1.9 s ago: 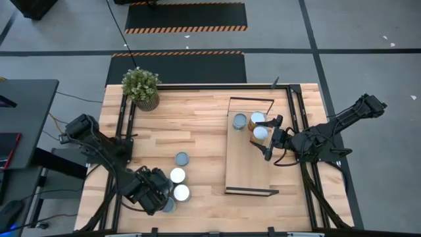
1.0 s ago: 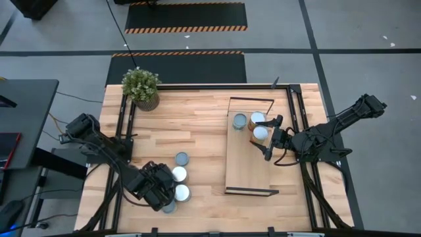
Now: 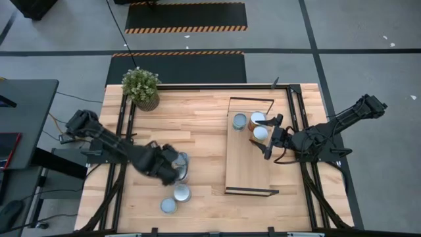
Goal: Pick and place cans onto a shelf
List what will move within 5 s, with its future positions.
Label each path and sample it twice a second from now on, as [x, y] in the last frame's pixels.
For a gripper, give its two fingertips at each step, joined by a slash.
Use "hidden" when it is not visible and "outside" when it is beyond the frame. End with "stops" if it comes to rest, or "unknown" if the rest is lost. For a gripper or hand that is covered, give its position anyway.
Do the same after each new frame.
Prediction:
green-label can: hidden [203, 148] [226, 149] [233, 151] [238, 151] [240, 147] [242, 143] [243, 140] stops
robot's left gripper: [164, 155]/[171, 168] [199, 137]/[204, 150] [224, 139]/[227, 153] [235, 143]/[236, 158] [238, 141]/[238, 157] [237, 141]/[236, 158] [239, 138]/[236, 153] [241, 125]/[240, 140] [243, 128]/[242, 144] [233, 129]/[232, 145] [227, 128]/[227, 142]
robot's right gripper: [249, 139]/[256, 121] [249, 139]/[255, 122] [249, 140]/[255, 123] [251, 140]/[258, 123] [251, 140]/[258, 123] [251, 140]/[258, 123] [251, 141]/[257, 123] [251, 141]/[257, 123] [251, 141]/[257, 123] [253, 139]/[260, 122] [261, 133]/[271, 118]

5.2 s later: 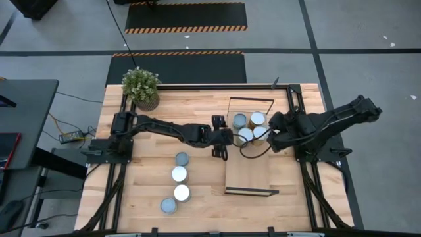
robot's left gripper: [227, 126]/[227, 139] [229, 123]/[229, 134] [229, 120]/[229, 132] [236, 133]/[237, 145] [237, 126]/[239, 138] [232, 125]/[233, 137] [212, 140]/[211, 153] [181, 165]/[181, 178] [167, 186]/[171, 198] [167, 193]/[173, 204] [158, 178]/[163, 188]
robot's right gripper: [271, 129]/[283, 116] [268, 140]/[279, 129] [262, 143]/[273, 131] [258, 148]/[268, 134] [255, 148]/[266, 136] [255, 150]/[266, 137] [256, 154]/[265, 138] [257, 152]/[264, 136] [256, 150]/[264, 133] [254, 143]/[262, 127] [250, 142]/[258, 125]

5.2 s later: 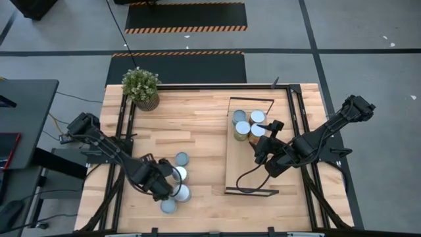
can with colourful picture label: [179, 176] hidden [187, 171] [201, 161] [210, 153] [200, 155] [199, 153] [198, 152] hidden hidden [219, 131]
robot's left gripper: [157, 171]/[162, 184] [176, 166]/[179, 181] [186, 162]/[188, 177] [196, 156]/[197, 172] [218, 142]/[219, 158] [219, 140]/[219, 155] [202, 142]/[203, 156] [197, 137]/[197, 152] [194, 136]/[194, 150] [201, 135]/[201, 149] [214, 118]/[214, 133]
robot's right gripper: [250, 142]/[257, 126] [249, 143]/[256, 127] [249, 144]/[256, 128] [249, 145]/[256, 129] [251, 145]/[258, 128] [252, 145]/[259, 128] [250, 146]/[258, 129] [250, 146]/[257, 130] [248, 148]/[255, 131] [245, 150]/[249, 133] [231, 145]/[237, 125]

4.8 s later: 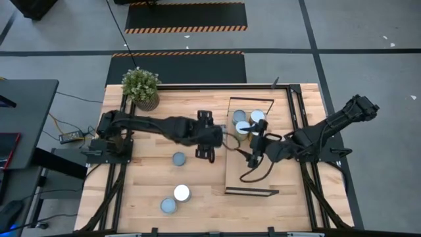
can with colourful picture label: [216, 133] [222, 127] [227, 125] [233, 123] [238, 121] [239, 124] [239, 127] [236, 131] [225, 133] stops
robot's left gripper: [213, 124]/[212, 139] [218, 117]/[220, 131] [222, 119]/[223, 132] [227, 121]/[227, 134] [224, 120]/[227, 138] [208, 129]/[214, 148] [226, 125]/[229, 147] [227, 119]/[228, 142] [227, 124]/[227, 148] [226, 125]/[226, 145] [224, 121]/[225, 142]
robot's right gripper: [236, 149]/[241, 130] [227, 138]/[235, 119] [227, 134]/[235, 115] [228, 135]/[235, 118] [236, 130]/[243, 114] [246, 141]/[251, 124] [253, 143]/[252, 126] [246, 135]/[238, 120] [234, 138]/[226, 124] [236, 140]/[226, 125] [237, 141]/[230, 122]

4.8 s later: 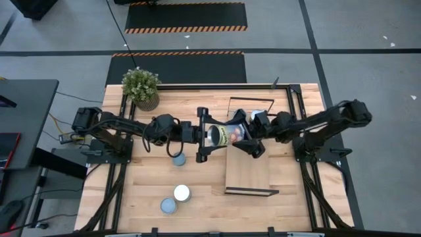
can with colourful picture label: [226, 134] [225, 132] [229, 137] [234, 144] [239, 151] [241, 150] [244, 149] [247, 150] [249, 151] [251, 152] [253, 150]
robot's left gripper: [227, 125]/[227, 145] [229, 121]/[229, 139] [229, 134]/[231, 148] [238, 142]/[239, 155] [242, 145]/[242, 162] [235, 141]/[237, 159] [233, 136]/[239, 152] [237, 148]/[239, 165] [241, 149]/[243, 166] [246, 160]/[243, 178] [248, 152]/[247, 170]
robot's right gripper: [232, 142]/[223, 124] [246, 133]/[246, 113] [256, 133]/[261, 115] [257, 134]/[262, 116] [254, 136]/[260, 118] [254, 137]/[260, 118] [254, 138]/[259, 119] [255, 141]/[259, 121] [255, 140]/[260, 121] [253, 146]/[256, 126] [247, 156]/[251, 137]

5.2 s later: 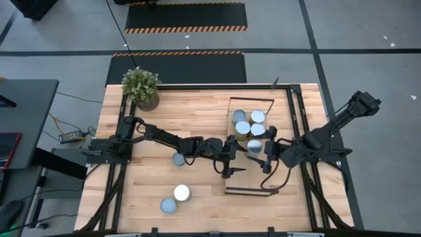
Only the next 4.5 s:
robot's left gripper: [248, 153]/[246, 171] [236, 142]/[237, 161] [226, 142]/[228, 161] [212, 151]/[212, 170] [192, 171]/[192, 188] [174, 181]/[179, 199] [167, 193]/[176, 210] [170, 190]/[180, 207] [175, 185]/[184, 200] [182, 183]/[189, 196]
robot's right gripper: [248, 156]/[251, 137] [246, 156]/[250, 138] [250, 153]/[253, 137] [252, 152]/[256, 135] [249, 155]/[254, 137] [249, 152]/[254, 135] [248, 143]/[254, 126] [246, 140]/[251, 124] stops

